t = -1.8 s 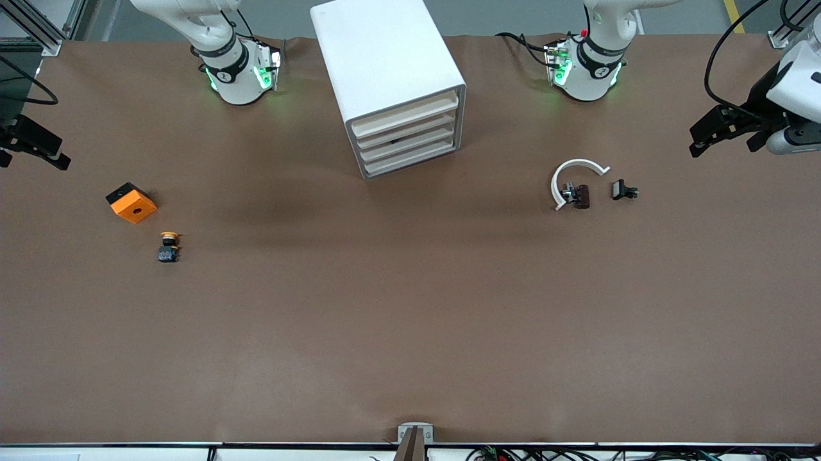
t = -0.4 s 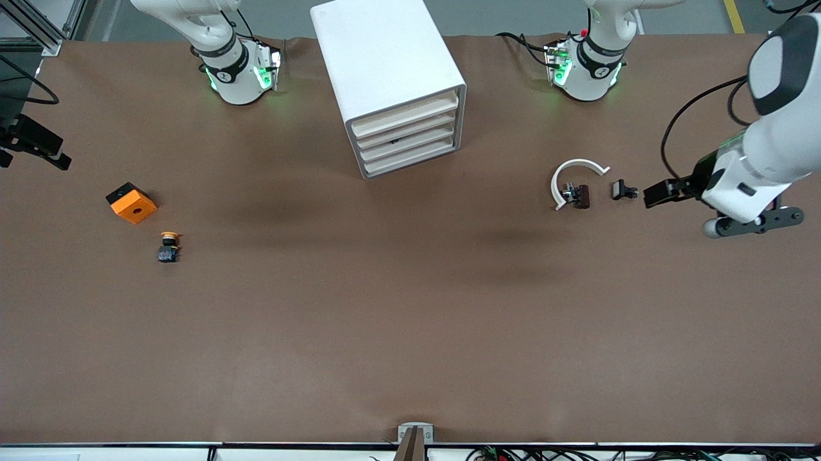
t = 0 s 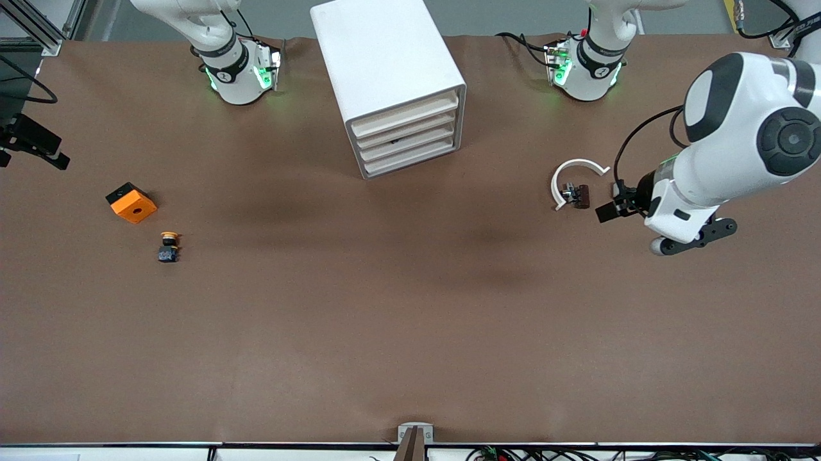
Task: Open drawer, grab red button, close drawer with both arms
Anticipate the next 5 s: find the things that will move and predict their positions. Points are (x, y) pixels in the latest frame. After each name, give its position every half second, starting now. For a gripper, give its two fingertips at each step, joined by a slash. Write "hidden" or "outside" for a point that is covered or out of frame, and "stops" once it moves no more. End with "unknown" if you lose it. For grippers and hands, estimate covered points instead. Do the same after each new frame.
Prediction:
red push button: hidden hidden hidden hidden hidden hidden hidden hidden hidden (398, 128) (406, 144)
white drawer: (403, 120) (403, 120) (403, 120) (403, 120) (403, 120) (403, 120) (403, 120) (403, 120) (403, 122) (406, 130) (412, 142)
robot's left gripper: (601, 217)/(642, 203) (553, 223)/(589, 202) (499, 223)/(520, 190) (457, 219)/(462, 185) (426, 194)/(424, 161) (419, 170)/(418, 139) (410, 152)/(409, 128) (404, 141)/(403, 128) (403, 136)/(402, 132) (408, 146)/(408, 142) (418, 167)/(418, 163)
robot's right gripper: (10, 162)/(65, 165) (9, 162)/(64, 165) (11, 163)/(66, 165) (33, 170)/(88, 170) (61, 179)/(114, 177) (90, 180)/(144, 175) (136, 156)/(185, 165) (196, 136)/(236, 159) (227, 131)/(261, 160) (247, 129)/(279, 161) (281, 132)/(309, 166)

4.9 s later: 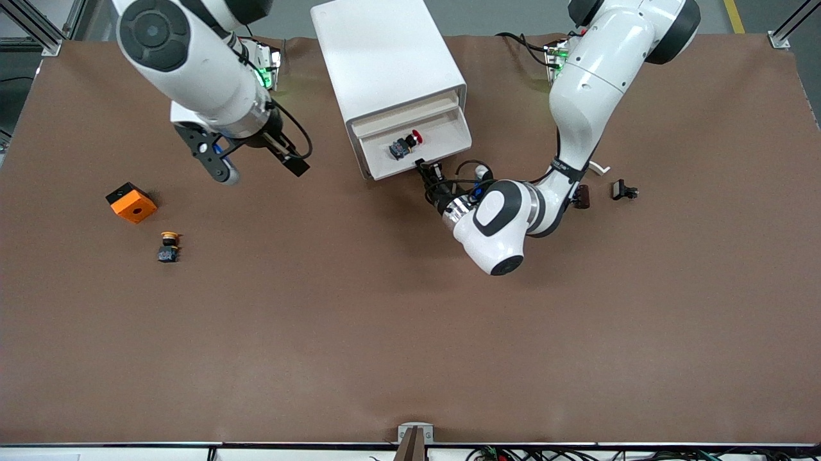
red push button: (405, 143) (407, 147) (409, 150) (409, 150) (409, 150) (410, 151) (403, 154) (379, 161) (319, 178) (226, 204) (190, 229)
robot's left gripper: (418, 165)/(417, 161) (422, 181)/(421, 173) (435, 213)/(431, 182) (475, 238)/(475, 197) (546, 253)/(548, 206) (595, 236)/(607, 189) (649, 217)/(677, 179) (683, 199)/(726, 171) (653, 209)/(700, 196) (553, 225)/(595, 221) (472, 218)/(508, 212)
robot's right gripper: (273, 132)/(302, 166) (335, 127)/(358, 162) (372, 144)/(396, 175) (390, 148)/(415, 175) (388, 148)/(414, 172) (392, 154)/(407, 168) (394, 156)/(406, 166) (379, 157)/(391, 170) (294, 181)/(310, 191) (200, 216)/(218, 218) (178, 245)/(196, 244)

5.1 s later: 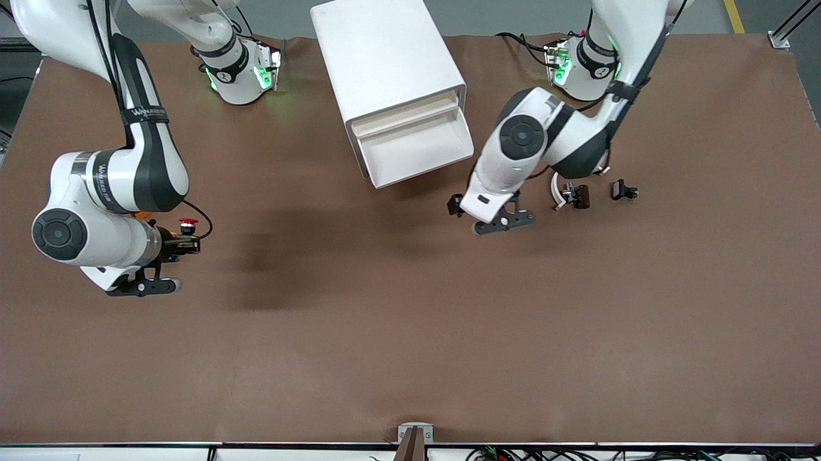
red push button: (187, 233) (186, 245) (191, 246) (195, 246) stops
white drawer: (414, 147) (414, 147) (410, 138) (406, 130) (405, 126) stops
robot's left gripper: (461, 215)/(497, 207) (436, 200)/(467, 188) (423, 178)/(454, 165) (410, 152)/(441, 140) (406, 143)/(436, 130) (426, 177)/(457, 158) (491, 231)/(521, 208) (591, 252)/(626, 229) (667, 227)/(714, 211) (718, 178)/(772, 166) (715, 151)/(769, 142)
robot's right gripper: (176, 249)/(194, 248) (173, 262)/(190, 261) (180, 260)/(196, 260) (184, 257)/(200, 257) (184, 258)/(199, 258) (182, 258)/(203, 258) (172, 256)/(207, 256) (160, 234)/(198, 237) (102, 198)/(149, 202) (52, 181)/(105, 185) (24, 173)/(81, 176)

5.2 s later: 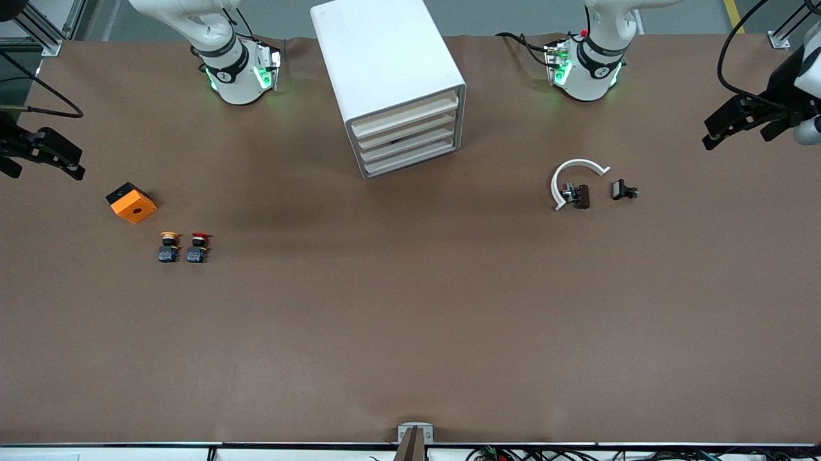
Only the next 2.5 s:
robot's left gripper: (706, 146)/(760, 138) (694, 146)/(747, 139) (692, 142)/(744, 134) (682, 143)/(735, 136) (697, 146)/(751, 138) (708, 146)/(763, 140)

